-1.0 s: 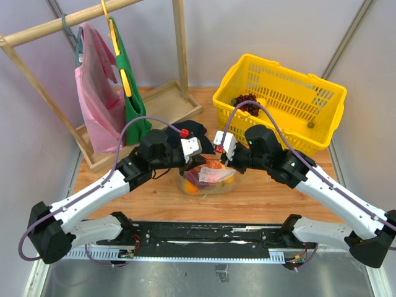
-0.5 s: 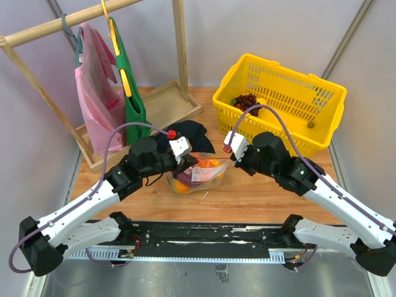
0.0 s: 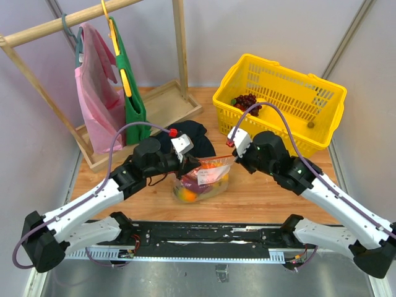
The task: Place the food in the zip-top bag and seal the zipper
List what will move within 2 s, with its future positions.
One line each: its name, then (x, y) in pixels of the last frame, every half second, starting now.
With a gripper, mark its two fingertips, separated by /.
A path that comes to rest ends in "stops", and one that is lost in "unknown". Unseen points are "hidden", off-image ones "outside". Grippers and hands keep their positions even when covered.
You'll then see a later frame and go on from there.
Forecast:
clear zip-top bag of toy food: (203, 178) (201, 169) (200, 165) stops
robot's left gripper: (201, 163)/(201, 163) (195, 155)/(197, 156) (179, 150)/(193, 156) (150, 146)/(169, 150) (146, 154)/(165, 157)
robot's right gripper: (238, 156)/(239, 155) (236, 151)/(252, 138) (278, 143)/(308, 137) (301, 155)/(332, 156) (301, 158)/(332, 158)

